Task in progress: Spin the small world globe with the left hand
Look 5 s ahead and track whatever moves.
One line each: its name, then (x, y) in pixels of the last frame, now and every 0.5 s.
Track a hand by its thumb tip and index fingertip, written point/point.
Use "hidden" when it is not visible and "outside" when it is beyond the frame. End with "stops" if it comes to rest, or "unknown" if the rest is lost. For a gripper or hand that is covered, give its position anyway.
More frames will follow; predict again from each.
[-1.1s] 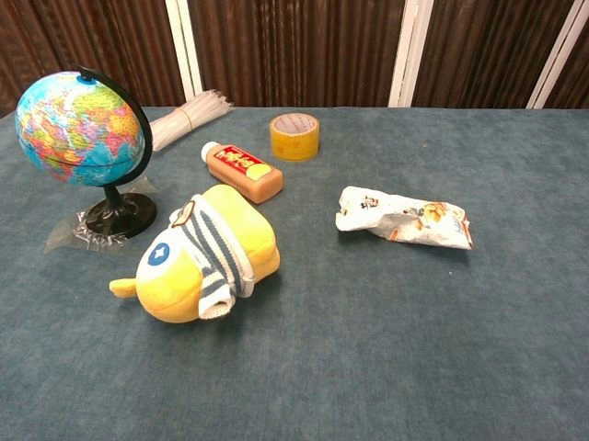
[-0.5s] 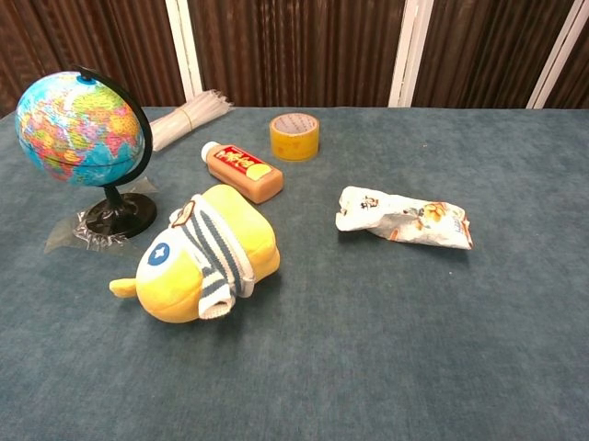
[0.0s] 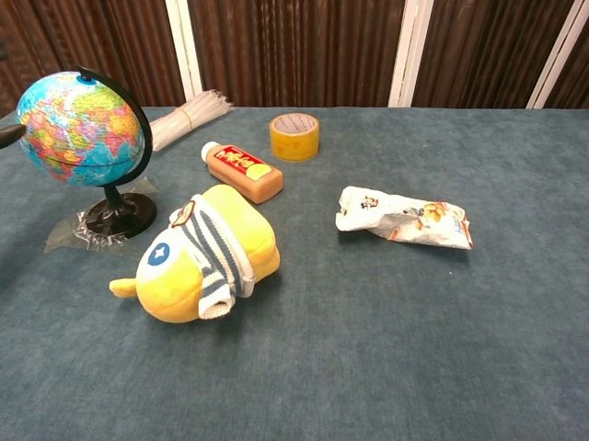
small world globe: (89, 142) (92, 141) (95, 136) (99, 136) (98, 139) (97, 140) (89, 142) (89, 142) (89, 142) (87, 140) (88, 138)
left black robot hand: (25, 130)/(4, 44) (52, 124)/(31, 44) (38, 119)/(13, 45) (36, 115)/(17, 52) (36, 111)/(26, 53) (35, 103)/(25, 39) (17, 72)/(0, 3) (38, 88)/(22, 7) (72, 119)/(58, 39) (58, 121)/(39, 44) (36, 117)/(12, 46)

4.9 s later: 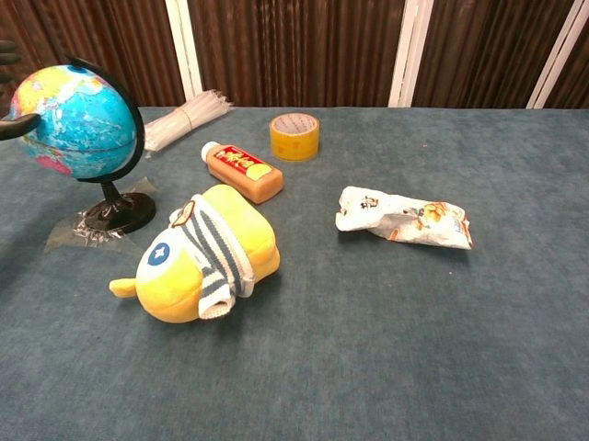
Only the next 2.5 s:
small world globe: (84, 137) (94, 139) (95, 140) (97, 141) (90, 142) (89, 142)
left black robot hand: (41, 118)/(17, 46) (30, 114)/(8, 48) (30, 107)/(18, 52) (41, 117)/(35, 58) (23, 117)/(11, 56) outside

